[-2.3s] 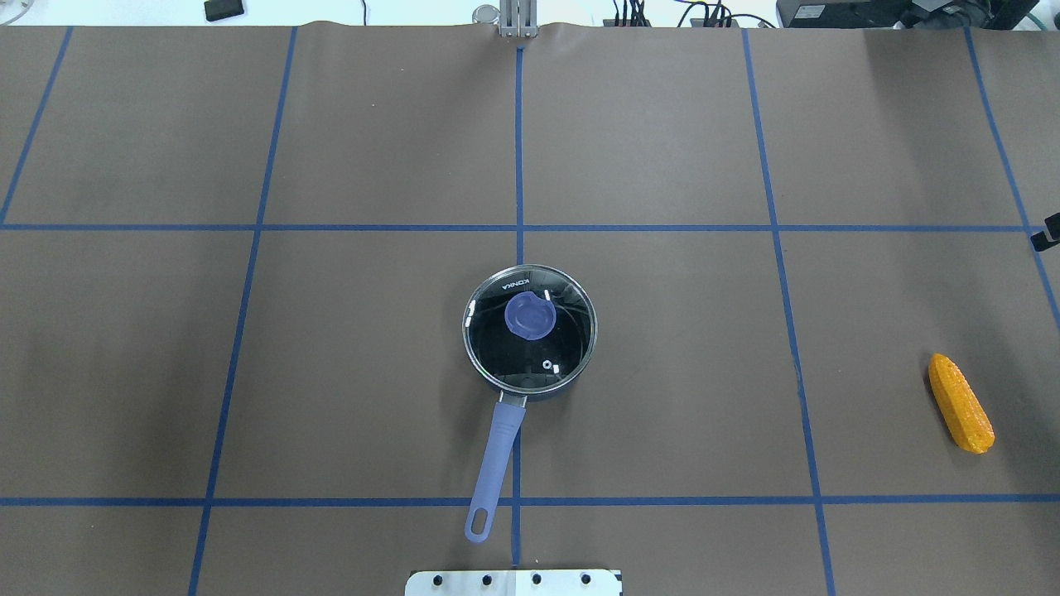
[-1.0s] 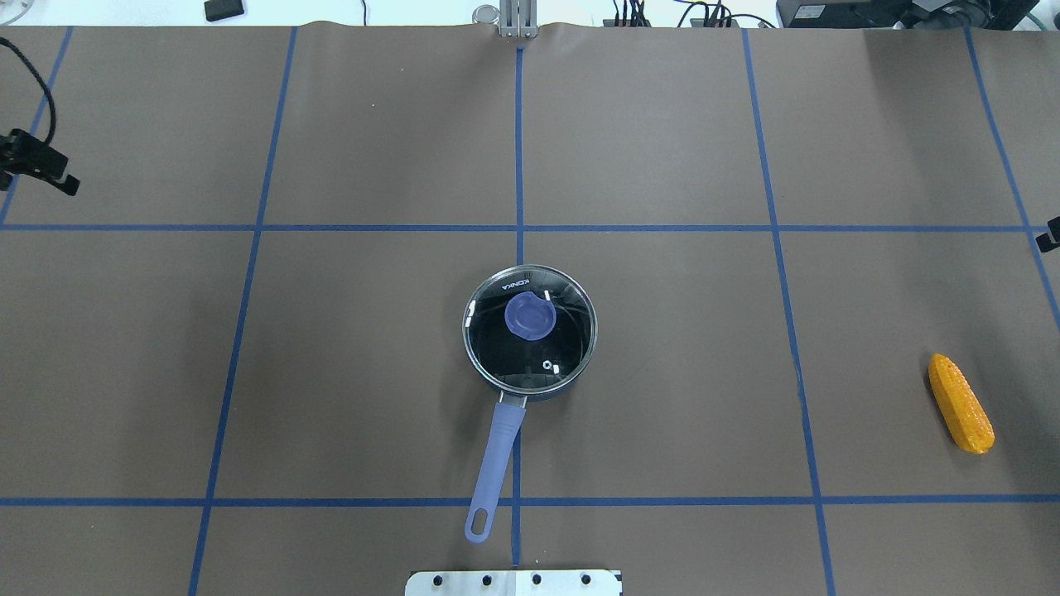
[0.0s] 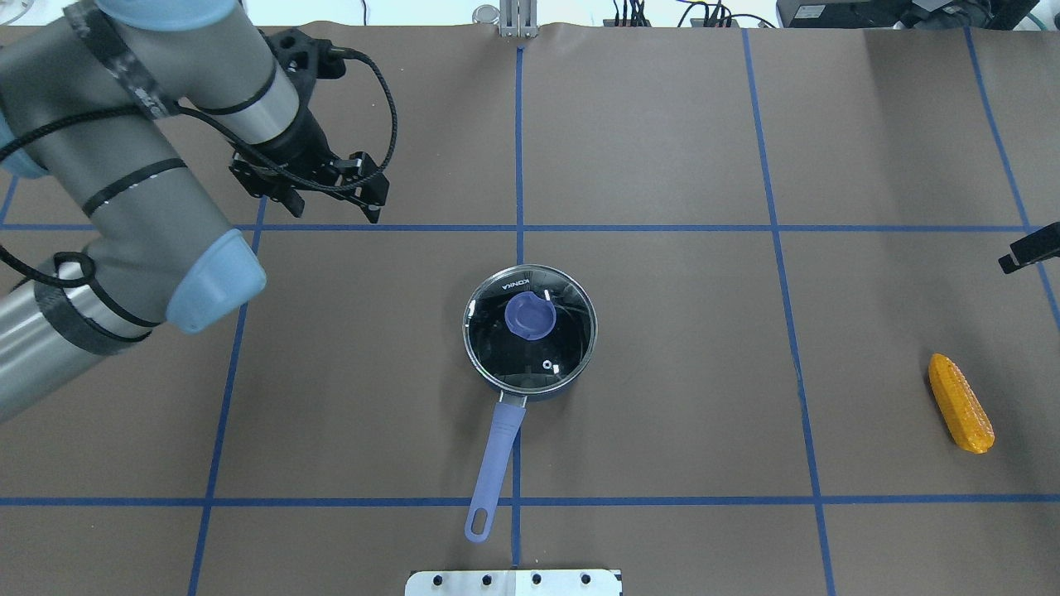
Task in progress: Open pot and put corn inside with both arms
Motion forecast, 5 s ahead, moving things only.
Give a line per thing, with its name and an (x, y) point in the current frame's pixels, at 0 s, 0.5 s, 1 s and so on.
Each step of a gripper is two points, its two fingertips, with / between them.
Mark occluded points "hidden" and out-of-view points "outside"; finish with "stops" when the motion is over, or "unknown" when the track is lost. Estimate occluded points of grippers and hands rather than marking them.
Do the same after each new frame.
glass lid with blue knob: (530, 329) (530, 329) (530, 329) (530, 329) (530, 329) (530, 329) (533, 331) (526, 321) (507, 296) (489, 272) (449, 253)
robot's left gripper: (303, 209)/(372, 215) (397, 233)/(469, 241) (471, 256)/(542, 269) (495, 287)/(564, 303) (496, 293)/(563, 308) (498, 307)/(566, 322) (507, 316)/(559, 327) (512, 316)/(560, 326) (505, 291)/(554, 299) (463, 254)/(513, 261) (425, 236)/(473, 244)
robot's right gripper: (1005, 265)/outside (984, 306)/(1042, 296) (981, 347)/(1038, 336) (977, 358)/(1033, 346) (971, 362)/(1026, 349) (962, 371)/(1016, 356) (955, 380)/(1008, 364) (950, 389)/(1003, 371) (943, 407)/(994, 387) (939, 426)/(984, 406) (942, 424)/(964, 414)

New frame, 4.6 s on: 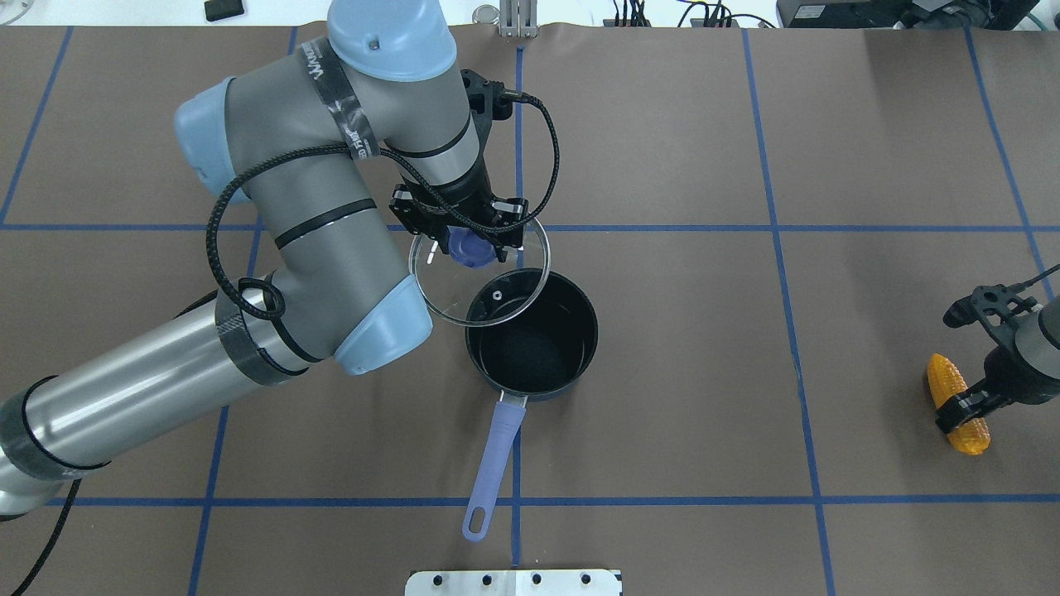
glass lid with blue knob: (479, 267) (429, 248) (338, 235) (252, 234) (194, 236) (155, 247) (144, 261) (146, 271) (148, 282) (154, 289) (159, 291)
yellow corn cob: (957, 404) (944, 399) (886, 348) (785, 300) (666, 277) (576, 284) (538, 305) (528, 323) (518, 341) (513, 349) (513, 349)
robot's left gripper: (453, 248)/(502, 255) (408, 230)/(455, 239) (303, 217)/(348, 229) (214, 214)/(255, 231) (154, 216)/(193, 236) (120, 224)/(157, 246) (105, 247)/(139, 269) (102, 256)/(135, 276) (112, 264)/(143, 283) (122, 270)/(152, 288) (115, 264)/(155, 288)
robot's right gripper: (940, 426)/(978, 410) (939, 420)/(961, 410) (882, 361)/(903, 352) (763, 310)/(786, 305) (650, 290)/(677, 286) (555, 297)/(583, 290) (520, 321)/(548, 312) (505, 328)/(551, 314) (505, 306)/(569, 286) (520, 293)/(584, 273) (558, 273)/(620, 254)

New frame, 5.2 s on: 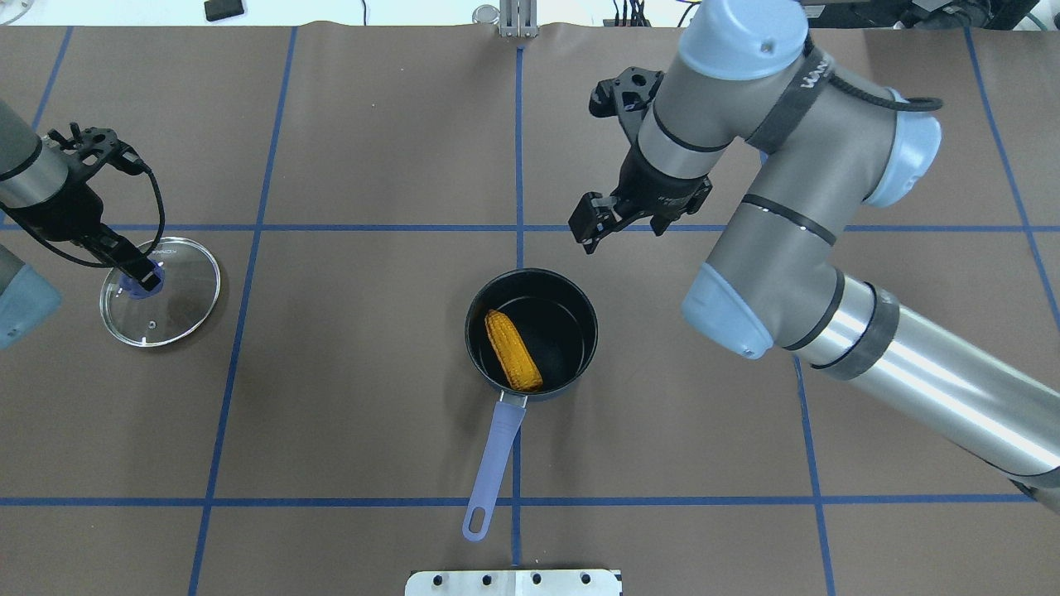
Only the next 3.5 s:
robot's left gripper: (111, 259)/(153, 284) (31, 203)/(78, 227) outside outside outside outside stops
robot's right gripper: (592, 247)/(654, 230) (738, 184)/(804, 177) (846, 185)/(911, 169) (977, 149)/(1048, 132) outside outside outside outside

